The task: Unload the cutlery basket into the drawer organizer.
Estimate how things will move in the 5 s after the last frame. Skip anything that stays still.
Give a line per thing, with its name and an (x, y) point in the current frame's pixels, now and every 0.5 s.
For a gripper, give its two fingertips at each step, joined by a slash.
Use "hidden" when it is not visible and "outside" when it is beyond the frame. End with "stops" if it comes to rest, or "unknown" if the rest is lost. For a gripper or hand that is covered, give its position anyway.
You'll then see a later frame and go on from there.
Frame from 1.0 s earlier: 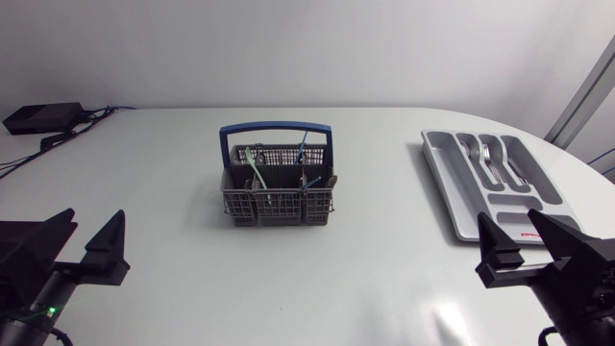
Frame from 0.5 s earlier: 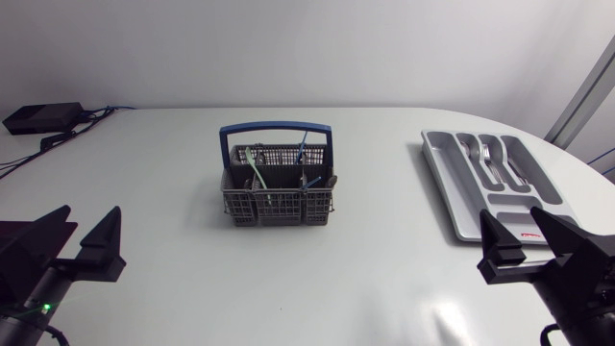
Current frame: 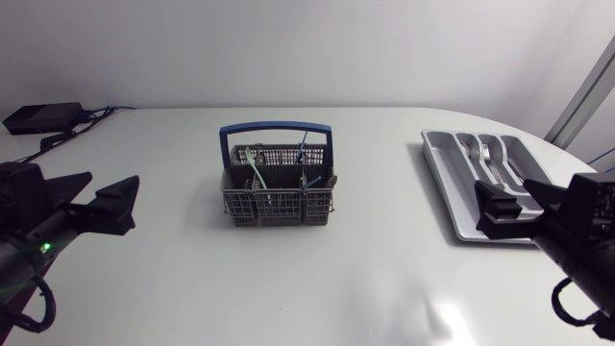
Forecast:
blue straw: (301, 190) (301, 190) (301, 190) (301, 190) (301, 189) (298, 183) (300, 111) (323, 140) (325, 144) (310, 150) (386, 144)
robot's left gripper: (92, 173)/(143, 178) (184, 175)/(221, 202) (269, 167)/(296, 199) (305, 164)/(325, 191) (315, 174)/(321, 183) (317, 156)/(318, 157) (309, 79)/(310, 79) (329, 100)/(329, 100) (329, 102)/(330, 102) (319, 100)/(327, 100) (256, 26)/(278, 17)
robot's right gripper: (472, 184)/(524, 184) (435, 207)/(481, 202) (410, 233)/(445, 213) (403, 242)/(433, 218) (398, 246)/(428, 222) (395, 244)/(425, 217) (379, 207)/(412, 173) (321, 184)/(353, 151) (315, 179)/(330, 163) (313, 181)/(314, 179) (373, 178)/(374, 177)

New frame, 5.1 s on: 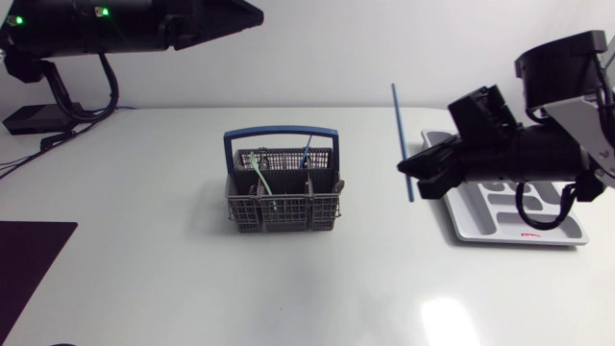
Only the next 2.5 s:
blue straw: (402, 142) (462, 162) (464, 174) (460, 187) stops
robot's left gripper: (245, 23)/(267, 16) (226, 91)/(252, 103) (243, 141)/(267, 168) (245, 150)/(268, 180) (250, 160)/(273, 194) (252, 167)/(273, 202)
robot's right gripper: (399, 169)/(400, 169) (456, 181)/(457, 181) (460, 192)/(461, 192) (458, 194)/(472, 194) (394, 171)/(407, 172) (343, 181)/(356, 183)

